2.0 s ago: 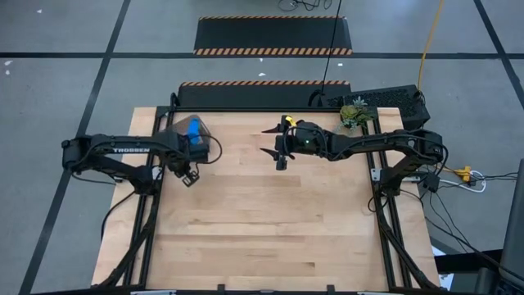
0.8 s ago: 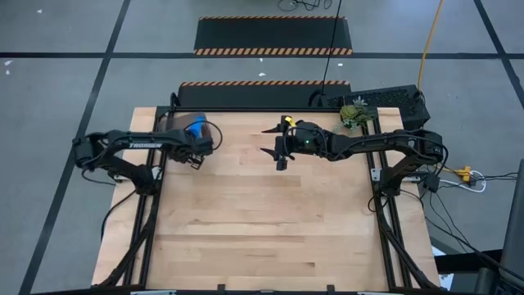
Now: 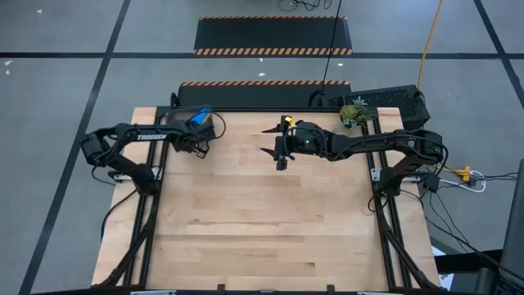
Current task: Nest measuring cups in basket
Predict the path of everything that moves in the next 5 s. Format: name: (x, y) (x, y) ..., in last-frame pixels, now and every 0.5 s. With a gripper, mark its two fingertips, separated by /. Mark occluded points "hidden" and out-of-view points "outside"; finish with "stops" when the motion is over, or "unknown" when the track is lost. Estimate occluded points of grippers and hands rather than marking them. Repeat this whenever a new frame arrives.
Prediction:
robot's left gripper: (184, 143)/(185, 143) (204, 132)/(205, 133) (225, 137)/(225, 138) (224, 160)/(224, 161) (223, 165)/(223, 166) (222, 168)/(222, 168) stops
robot's right gripper: (259, 148)/(261, 132) (260, 145)/(263, 130) (270, 149)/(272, 139) (285, 166)/(286, 163) (310, 170)/(310, 170) (323, 176)/(323, 176) (330, 190)/(330, 190) (336, 198)/(336, 198) (341, 198)/(341, 198) (336, 191)/(336, 191) (334, 191)/(334, 191)

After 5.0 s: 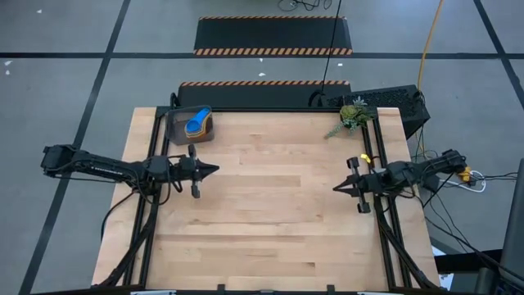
robot's left gripper: (220, 168)/(220, 168) (219, 172)/(219, 173) (219, 170)/(219, 170) (219, 169)/(219, 170) (217, 166)/(218, 167) (214, 170)/(214, 170) (212, 178)/(212, 178) (204, 177)/(204, 178) stops
robot's right gripper: (334, 191)/(334, 191) (332, 189)/(332, 189) (329, 182)/(329, 182) (327, 173)/(327, 173) (327, 162)/(327, 162) stops

